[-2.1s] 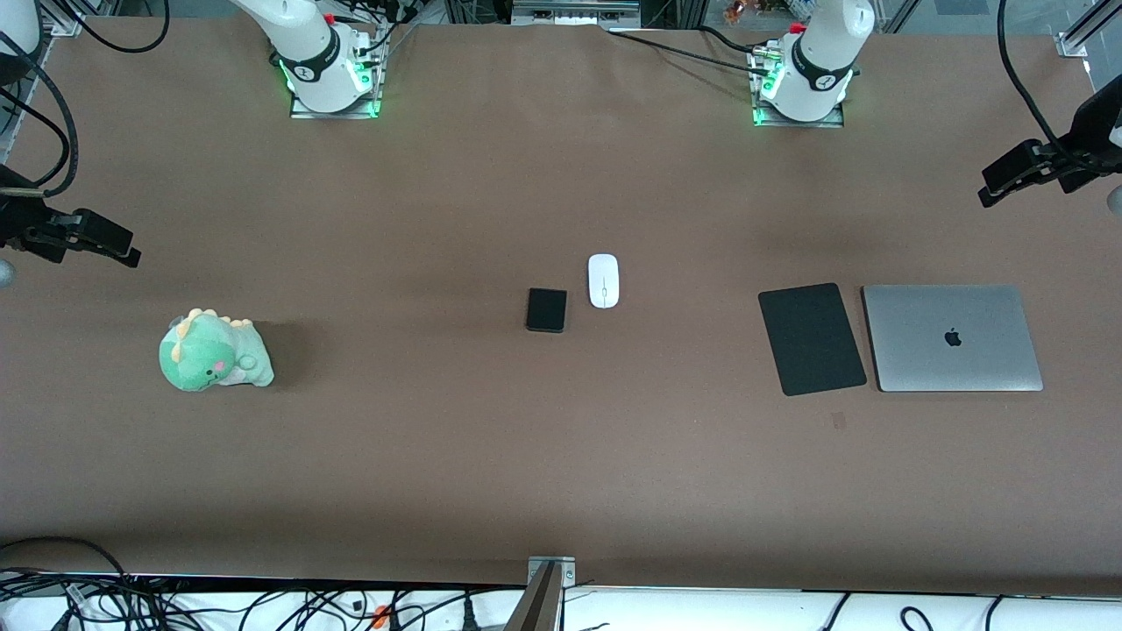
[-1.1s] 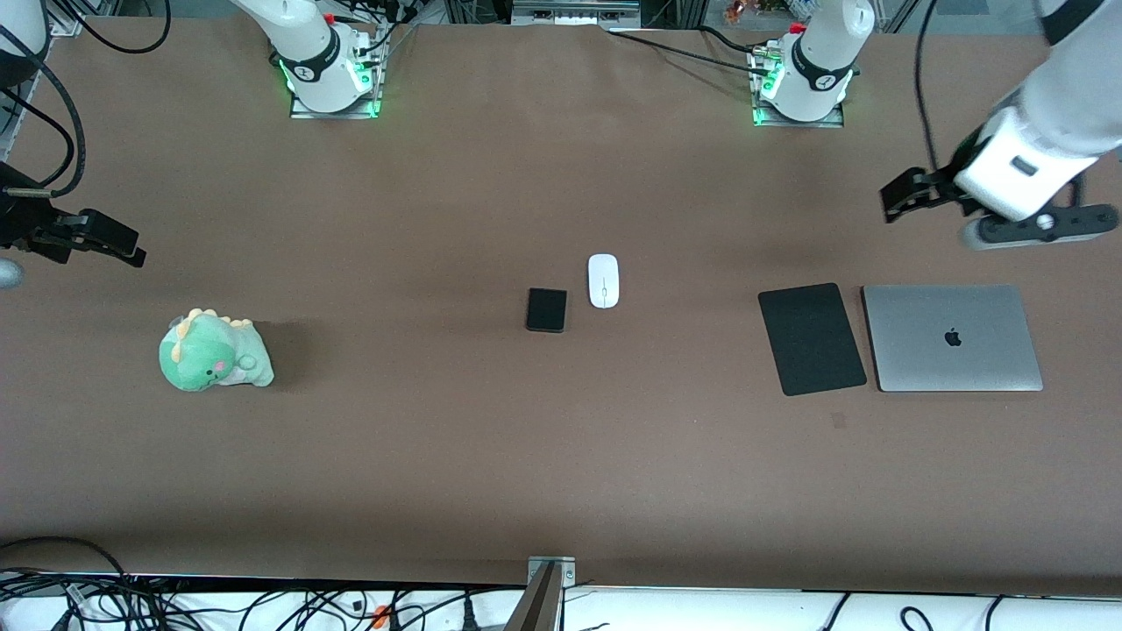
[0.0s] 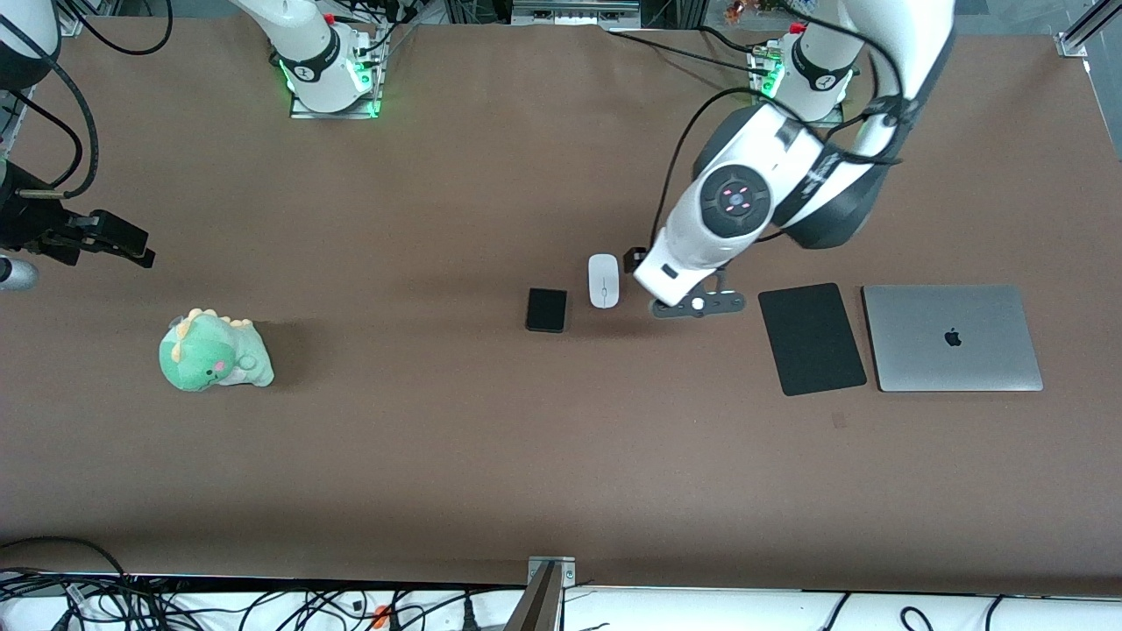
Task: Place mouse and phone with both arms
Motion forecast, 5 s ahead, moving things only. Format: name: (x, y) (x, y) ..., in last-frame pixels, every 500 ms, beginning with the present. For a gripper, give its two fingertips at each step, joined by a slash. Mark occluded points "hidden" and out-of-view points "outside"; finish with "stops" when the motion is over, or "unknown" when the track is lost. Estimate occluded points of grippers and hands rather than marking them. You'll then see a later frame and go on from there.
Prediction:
white computer mouse: (603, 280) hidden hidden hidden hidden hidden hidden (800, 333) (818, 330) stops
robot's left gripper: (643, 268)/(697, 264) (599, 270)/(648, 269) (581, 271)/(627, 271) (581, 275)/(625, 276) (580, 279)/(617, 278) (598, 289)/(627, 287) (693, 324)/(726, 319) (787, 343)/(820, 335) (807, 334)/(837, 324) (799, 338)/(827, 328) (800, 338)/(828, 331)
robot's right gripper: (80, 258)/(148, 261) (82, 258)/(150, 261) (84, 257)/(152, 259) (89, 257)/(157, 258) (95, 253)/(163, 254) (100, 248)/(168, 249) (102, 249)/(169, 250) (117, 251)/(184, 251) (194, 270)/(257, 266) (347, 309)/(404, 311) (456, 308)/(507, 312)

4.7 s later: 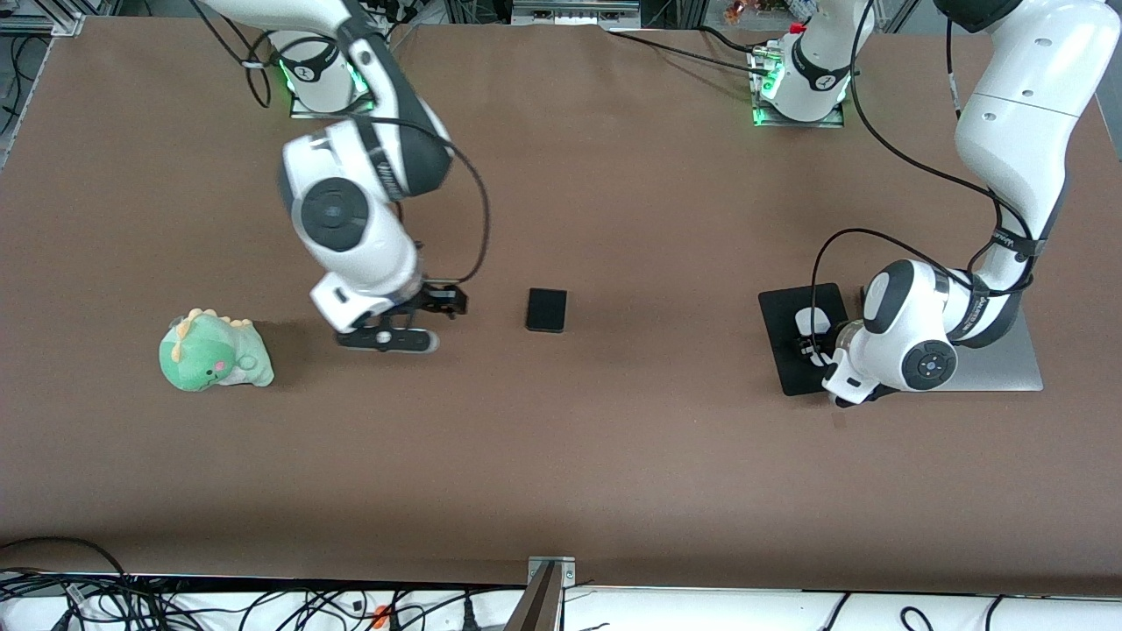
small black phone: (547, 310) (547, 310) (547, 310) (547, 310) hidden hidden hidden hidden (326, 352) stops
robot's left gripper: (799, 339)/(827, 330) (800, 338)/(829, 331) (795, 343)/(839, 333) (835, 362)/(885, 348) (908, 347)/(970, 330) (966, 300)/(1039, 285) (977, 284)/(1052, 268) (982, 282)/(1058, 265) (987, 274)/(1062, 257) (998, 237)/(1075, 227) (983, 221)/(1060, 214)
robot's right gripper: (392, 309)/(447, 313) (479, 308)/(529, 312) (513, 316)/(560, 320) (524, 320)/(569, 324) (526, 326)/(563, 328) (512, 326)/(549, 329) (426, 361)/(467, 361) (320, 376)/(360, 378) (296, 368)/(334, 370) (299, 367)/(346, 369) (297, 363)/(346, 367)

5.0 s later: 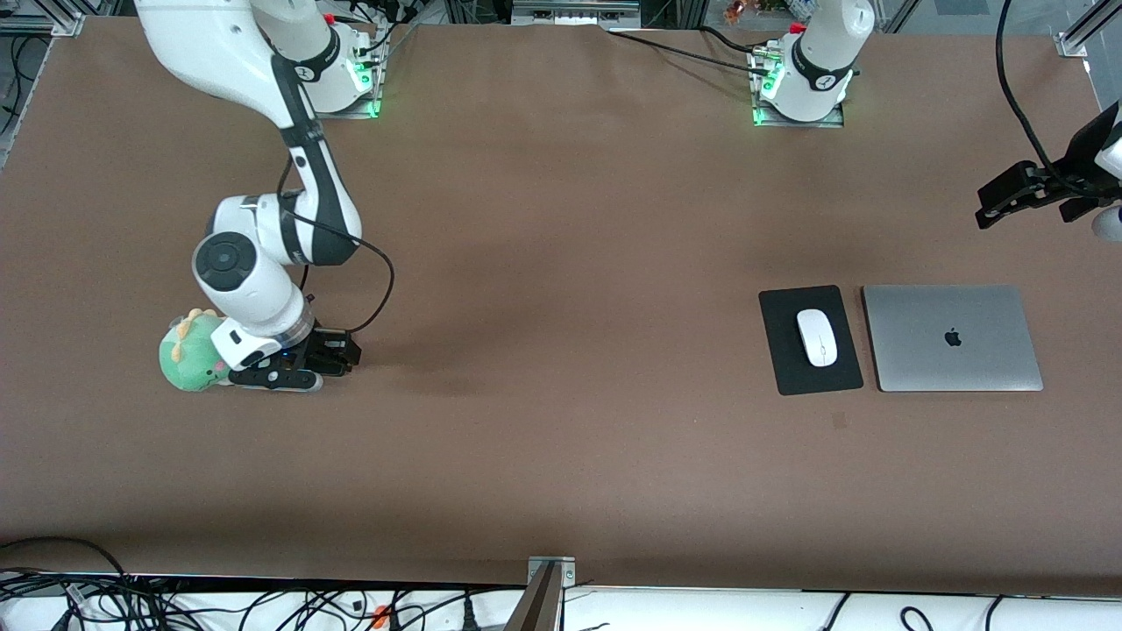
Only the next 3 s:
robot's right gripper: (296, 362)/(346, 366) (250, 345)/(307, 344) (145, 302)/(209, 294) (44, 244)/(119, 237) (24, 234)/(101, 228) (22, 239)/(99, 233) (45, 245)/(118, 244)

